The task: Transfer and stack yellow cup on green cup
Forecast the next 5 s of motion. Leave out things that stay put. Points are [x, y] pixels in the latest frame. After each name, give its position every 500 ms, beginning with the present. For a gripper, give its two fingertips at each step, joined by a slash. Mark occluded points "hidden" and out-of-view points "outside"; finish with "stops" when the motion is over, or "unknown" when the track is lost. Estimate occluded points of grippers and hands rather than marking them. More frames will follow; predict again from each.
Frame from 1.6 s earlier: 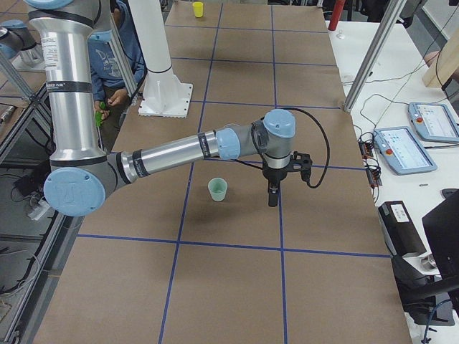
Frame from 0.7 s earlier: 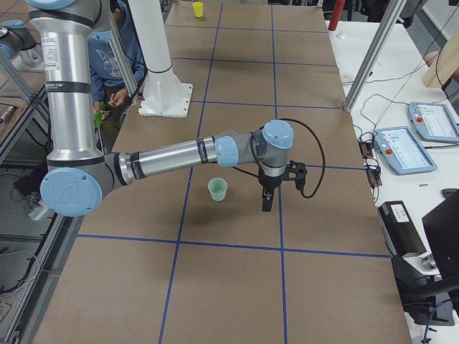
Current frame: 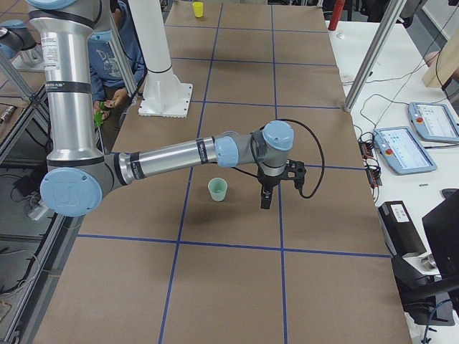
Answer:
robot's left gripper: outside outside outside outside outside [239, 8]/[249, 14] [230, 13]/[240, 17] [218, 7]/[230, 9] [208, 0]/[219, 0] [197, 5]/[208, 5] [196, 8]/[206, 7]
robot's right gripper: [266, 185]/[264, 207] [266, 184]/[264, 205] [266, 184]/[264, 206] [258, 179]/[256, 200] [252, 175]/[250, 196] [251, 173]/[250, 195] stops

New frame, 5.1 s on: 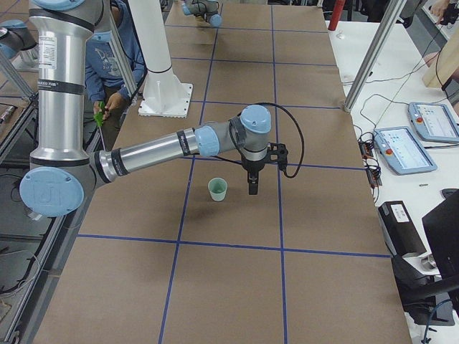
robot's left gripper: [196, 8]/[206, 7] [194, 9]/[205, 8] [192, 10]/[202, 9] [191, 9]/[201, 9] [191, 8]/[201, 7] outside outside outside outside outside outside
robot's right gripper: [252, 172]/[252, 193] [252, 171]/[253, 192] [252, 169]/[253, 190] [252, 168]/[253, 189] [252, 168]/[253, 189] [252, 168]/[253, 189] [250, 165]/[251, 186] [250, 164]/[251, 185] [249, 164]/[250, 185] [248, 163]/[249, 184] [246, 163]/[246, 185]

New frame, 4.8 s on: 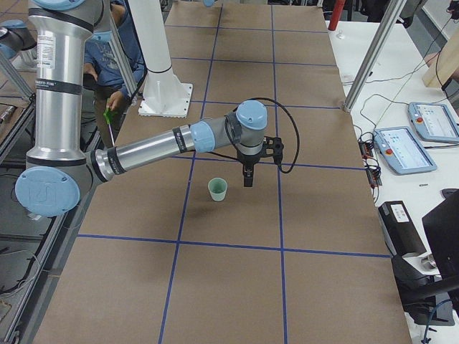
yellow cup: hidden hidden hidden [250, 12] [267, 23] [276, 39] [281, 57] [270, 67] hidden hidden hidden
robot's left gripper: outside outside outside/[236, 1] [249, 9]/[255, 14] [265, 19]/[270, 25] [284, 43]/[285, 50] [286, 59]/[283, 66] [276, 73]/[268, 79] [273, 77]/[263, 83] [268, 80]/[258, 85] [262, 84]/[252, 89]
robot's right gripper: [247, 163]/[247, 184] [245, 164]/[245, 186] [245, 167]/[245, 188] [246, 170]/[245, 191] [248, 167]/[248, 188] [258, 161]/[260, 181] [268, 143]/[274, 161] [266, 120]/[274, 136] [259, 97]/[264, 113] [259, 85]/[260, 101] [260, 79]/[261, 95]

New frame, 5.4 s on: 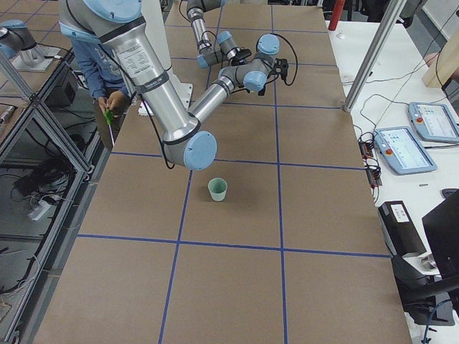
yellow cup: hidden hidden hidden hidden hidden hidden hidden [260, 123] [242, 145] [227, 165] [221, 174]
robot's left gripper: [260, 85]/[250, 90] [261, 85]/[251, 90] [261, 84]/[251, 90] [259, 85]/[249, 91] [257, 86]/[246, 91] [257, 80]/[243, 87] [259, 76]/[244, 83] [263, 72]/[249, 80] [267, 70]/[255, 78] stops
robot's right gripper: [260, 77]/[260, 94] [255, 79]/[255, 94] [253, 82]/[253, 93] [252, 82]/[252, 91] [251, 84]/[251, 87] [250, 87]/[250, 88] [252, 94]/[252, 95] [256, 123]/[256, 124] [236, 154]/[236, 155] [222, 170]/[221, 171] [217, 180]/[216, 180]

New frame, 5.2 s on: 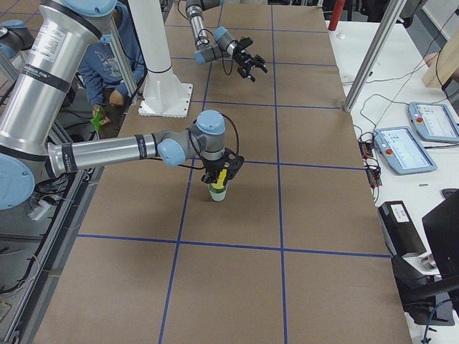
robot's left gripper: [267, 70]/[256, 78] [267, 70]/[255, 78] [267, 70]/[255, 78] [267, 70]/[255, 79] [270, 66]/[260, 75] [296, 44]/[291, 55] [298, 25]/[295, 36] [291, 7]/[289, 14] outside outside outside
robot's right gripper: [216, 181]/[215, 182] [214, 182]/[214, 183] [214, 184]/[213, 185] [216, 184]/[215, 185] [230, 167]/[220, 182] [253, 157]/[243, 175] [268, 165]/[263, 185] [277, 184]/[275, 205] [274, 199]/[273, 222] [273, 211]/[272, 236] [267, 217]/[265, 243]

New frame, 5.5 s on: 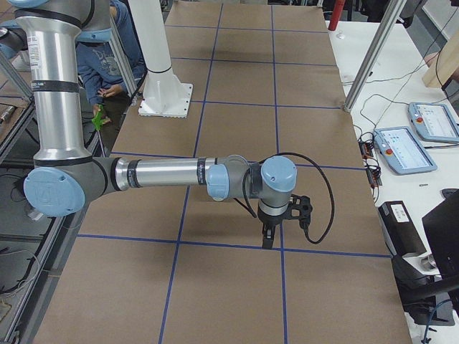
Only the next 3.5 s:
robot's right gripper: [268, 218]/[266, 243] [264, 218]/[261, 244] [257, 226]/[254, 252] [258, 225]/[255, 251] [261, 216]/[259, 241] [260, 212]/[257, 238] [262, 211]/[260, 236] [264, 209]/[263, 234]

